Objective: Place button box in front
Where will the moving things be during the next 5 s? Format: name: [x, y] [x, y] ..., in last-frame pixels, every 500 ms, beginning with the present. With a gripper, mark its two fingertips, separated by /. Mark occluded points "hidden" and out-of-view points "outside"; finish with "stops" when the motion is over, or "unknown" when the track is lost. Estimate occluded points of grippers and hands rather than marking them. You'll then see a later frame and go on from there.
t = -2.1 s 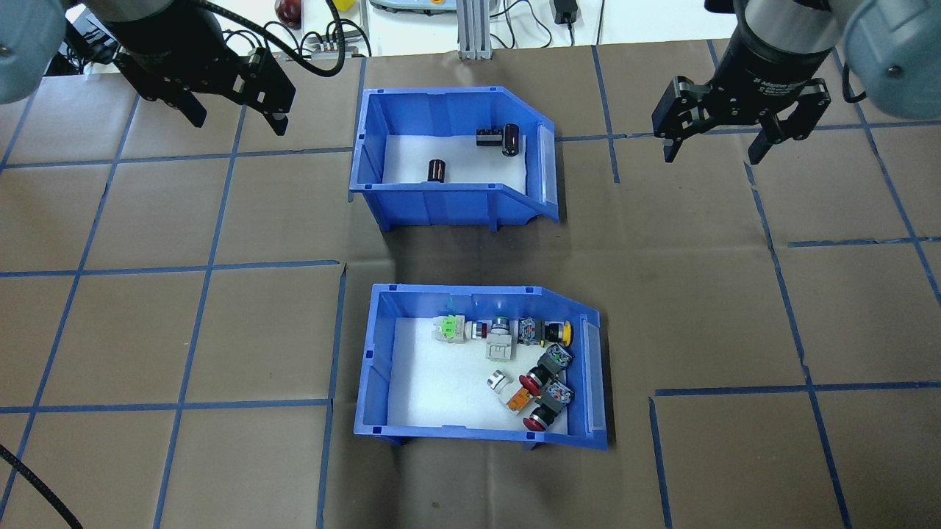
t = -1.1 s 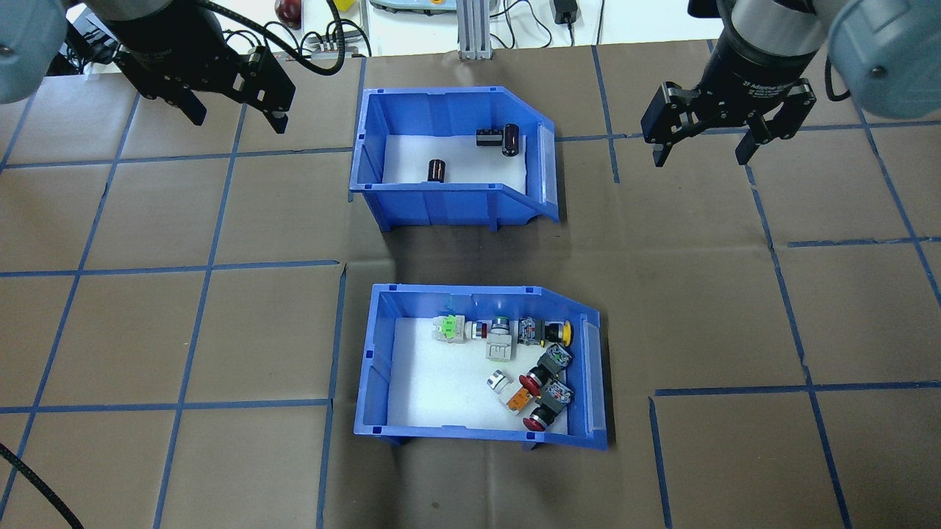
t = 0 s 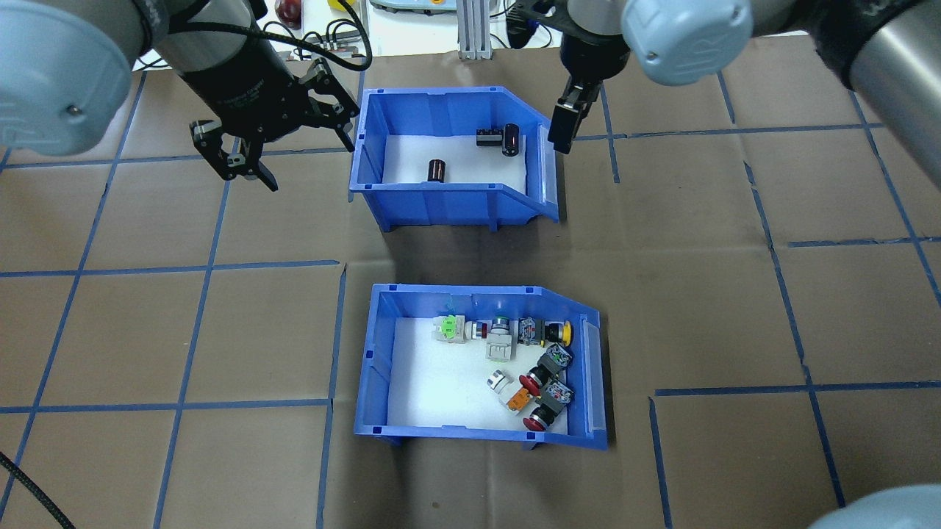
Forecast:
blue bin with push buttons: [479, 364] [479, 364] [479, 364] [479, 364] [479, 364] [480, 363] [464, 342] [425, 289] [393, 217] [413, 174] [460, 158]
blue bin with black capacitors: [454, 157] [454, 157] [454, 157] [454, 157] [454, 157] [456, 154] [489, 131] [571, 103] [670, 99] [731, 113] [756, 161]
robot's left gripper: [278, 188]/[348, 152] [321, 301]/[378, 247] [403, 401]/[426, 331] [470, 452]/[469, 378] [459, 467]/[457, 395] [459, 434]/[459, 434] [464, 417]/[464, 417] [411, 358]/[411, 358] [377, 269]/[377, 269] [409, 202]/[409, 202] [445, 201]/[445, 197]
robot's right gripper: [558, 149]/[583, 101] [479, 161]/[488, 111] [428, 180]/[430, 131] [424, 209]/[425, 164] [436, 209]/[437, 195] [439, 197]/[439, 193] [464, 169]/[464, 165] [561, 130]/[561, 126] [673, 130]/[672, 126] [750, 167]/[749, 163] [763, 213]/[762, 209]

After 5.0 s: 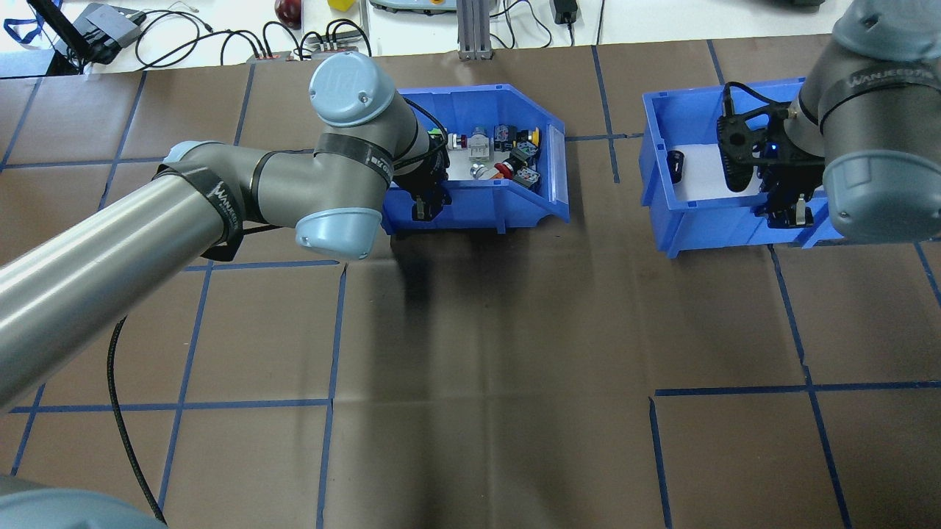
blue bin with black capacitors: [757, 166] [745, 180] [743, 193] [744, 234] [748, 259] [722, 273] [661, 291] [586, 317] [531, 334] [527, 341] [531, 349]
robot's left gripper: [447, 203]/[448, 194] [450, 214]/[459, 162] [416, 203]/[435, 148] [328, 192]/[385, 153] [238, 150]/[311, 151] [188, 159]/[260, 171] [185, 177]/[258, 182] [192, 178]/[264, 179] stops
robot's right gripper: [762, 216]/[761, 211] [758, 235]/[757, 231] [759, 247]/[757, 242] [760, 289]/[759, 284] [761, 322]/[760, 317] [725, 334]/[724, 328] [650, 361]/[650, 355] [566, 388]/[566, 381] [515, 409]/[515, 402] [512, 412]/[512, 402] [518, 448]/[516, 378]

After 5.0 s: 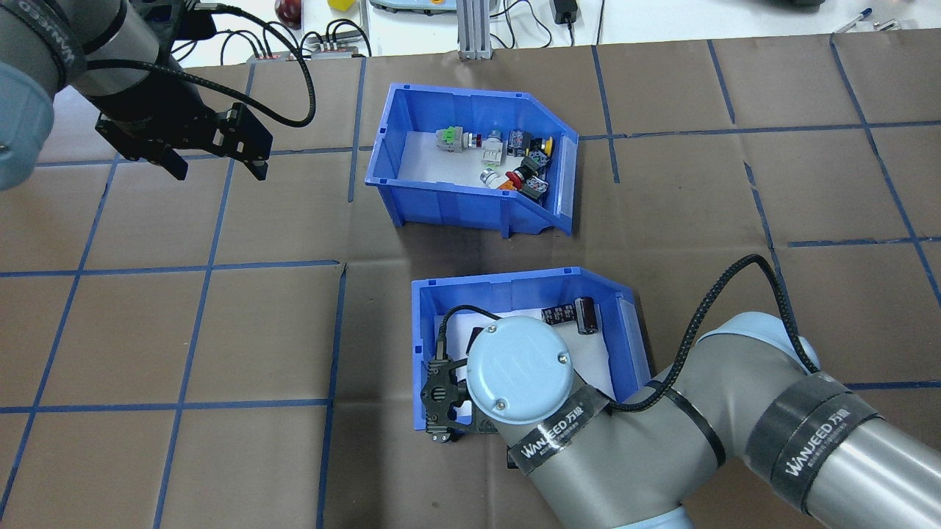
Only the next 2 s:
robot's right gripper: [518, 448]/[516, 378] [507, 423]/[508, 352] [523, 342]/[541, 272] [605, 260]/[657, 212] [654, 188]/[728, 167]

